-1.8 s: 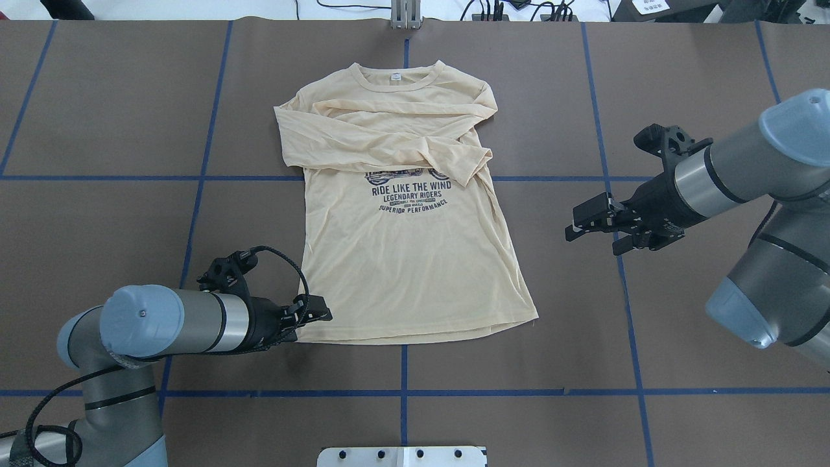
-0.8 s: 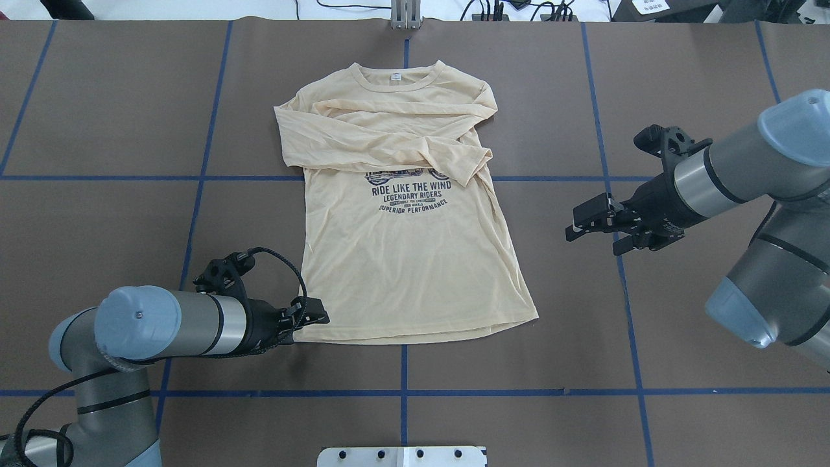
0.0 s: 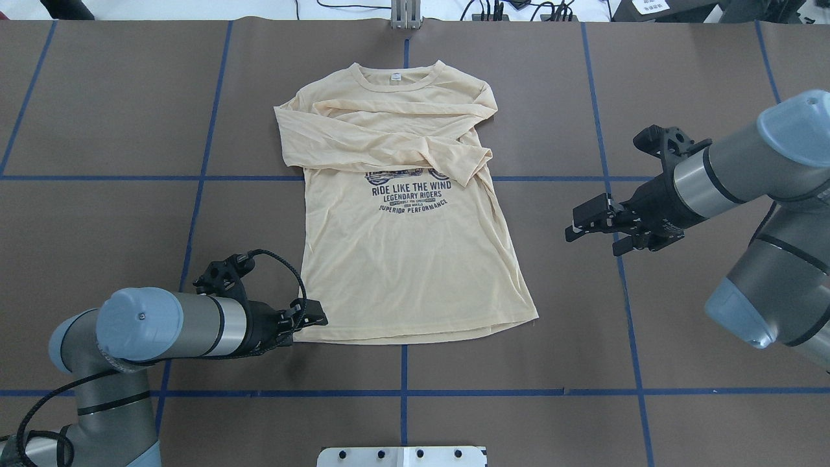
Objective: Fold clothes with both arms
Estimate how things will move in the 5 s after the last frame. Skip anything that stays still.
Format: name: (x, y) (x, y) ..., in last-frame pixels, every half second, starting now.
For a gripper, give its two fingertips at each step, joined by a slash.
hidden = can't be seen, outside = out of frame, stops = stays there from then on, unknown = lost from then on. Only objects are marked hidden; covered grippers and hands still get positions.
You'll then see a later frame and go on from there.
robot's left gripper: (293, 339)/(326, 320) (296, 339)/(327, 321) (299, 341)/(329, 324) (306, 338)/(326, 327) (317, 332)/(319, 330) (323, 329)/(324, 328) stops
robot's right gripper: (568, 236)/(611, 249) (568, 236)/(611, 249) (568, 236)/(612, 249) (568, 236)/(611, 249) (568, 236)/(611, 249) (561, 243)/(605, 256) (532, 275)/(577, 286) (510, 315)/(555, 321) (509, 316)/(555, 321) (496, 307)/(542, 312) (494, 304)/(540, 308)

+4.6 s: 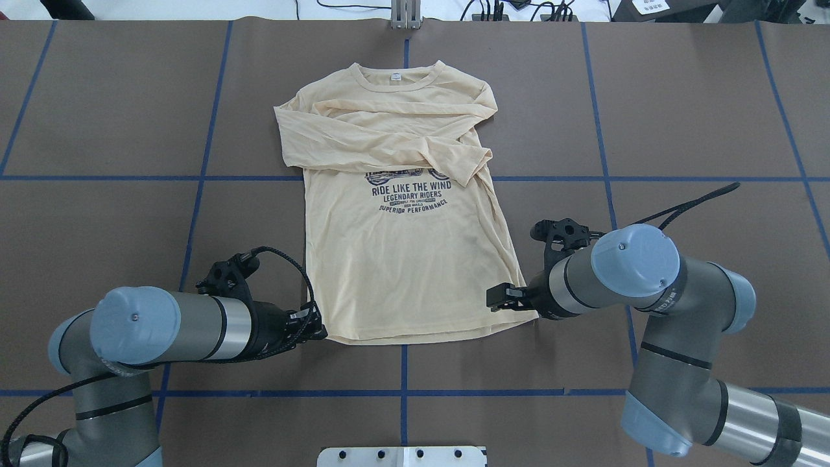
robot's right gripper: (495, 306)/(541, 311) (494, 304)/(541, 308) (496, 307)/(542, 311) (501, 309)/(534, 312) (504, 307)/(533, 310) (505, 306)/(537, 309) (505, 306)/(538, 309) (506, 307)/(537, 310) (514, 308)/(527, 310) (520, 309)/(520, 309) (527, 319)/(527, 319)

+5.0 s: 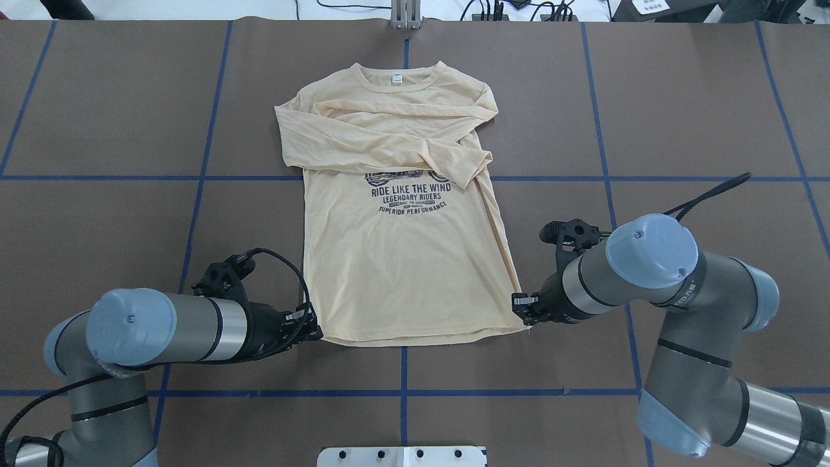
cream long-sleeved shirt: (401, 211) (421, 236) (434, 264) (434, 296) (434, 324) (428, 321) (424, 275) (428, 252) (426, 242) (425, 235) (425, 234)
robot's left gripper: (321, 333)/(322, 332) (319, 341)/(320, 341) (322, 399)/(323, 399) (323, 456)/(324, 455) outside (312, 463)/(313, 462) (305, 375)/(306, 374) (310, 274)/(310, 273) (302, 206)/(303, 205) (302, 192)/(303, 191) (285, 209)/(286, 208)
robot's right gripper: (526, 318)/(527, 318) (560, 343)/(560, 343) (606, 376)/(606, 376) (617, 407)/(617, 407) (615, 434)/(615, 434) (592, 399)/(592, 399) (584, 303)/(584, 303) (572, 220)/(572, 220) (562, 177)/(562, 177) (568, 148)/(568, 148) (570, 156)/(570, 156)

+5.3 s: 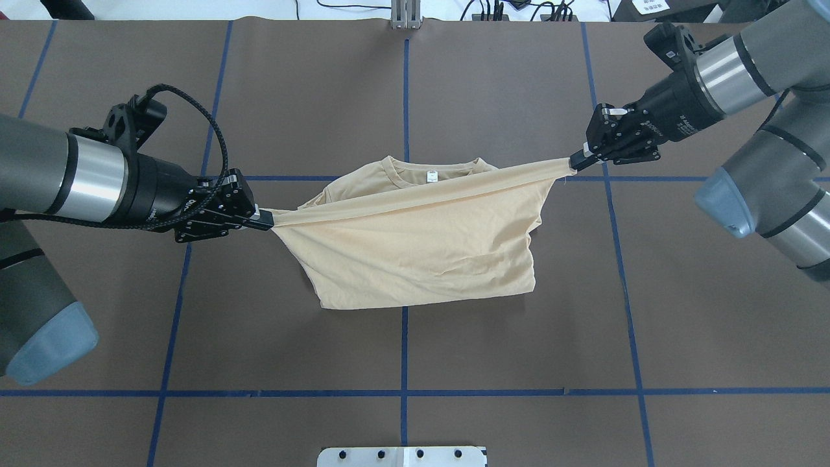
robot's left gripper: (273, 220)/(273, 219) (285, 217)/(286, 216) (308, 195)/(308, 195) (311, 191)/(312, 190) (317, 186)/(318, 186) (329, 171)/(330, 171) (324, 167)/(324, 166) (316, 163)/(317, 163) (308, 167)/(326, 154) (298, 160)/(333, 134) (301, 155)/(336, 128)
robot's right gripper: (572, 163)/(572, 164) (573, 164)/(573, 164) (568, 156)/(568, 157) (553, 155)/(554, 155) (546, 162)/(546, 162) (539, 159)/(539, 159) (534, 159)/(534, 159) (534, 159)/(534, 159) (524, 150)/(536, 156) (513, 139)/(551, 156) (504, 167)/(543, 182)

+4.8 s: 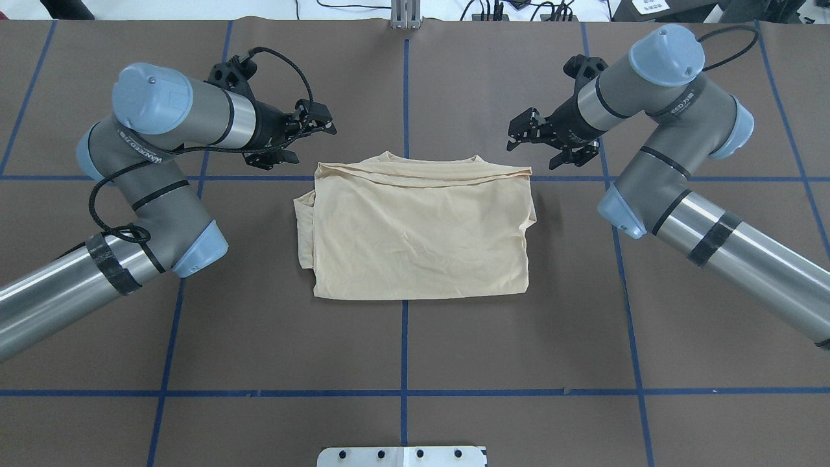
cream long-sleeved shirt: (418, 228) (418, 228) (418, 228) (417, 228) (418, 230) (423, 236) (428, 245) (437, 270) (446, 295) (453, 304) (458, 307)
robot's left gripper: (300, 156)/(335, 130) (302, 154)/(337, 126) (301, 154)/(336, 127) (299, 155)/(334, 127) (299, 155)/(334, 127) (299, 155)/(334, 127) (300, 154)/(335, 127) (297, 157)/(332, 129) (296, 158)/(331, 131) (301, 169)/(337, 142) (327, 228)/(363, 203)
robot's right gripper: (507, 157)/(545, 173) (504, 185)/(543, 199) (497, 200)/(536, 213) (503, 202)/(526, 210) (512, 203)/(514, 203) (519, 206)/(521, 206) (536, 258)/(538, 259) (522, 324)/(524, 324) (517, 373)/(521, 374) (510, 320)/(542, 326) (502, 238)/(544, 252)

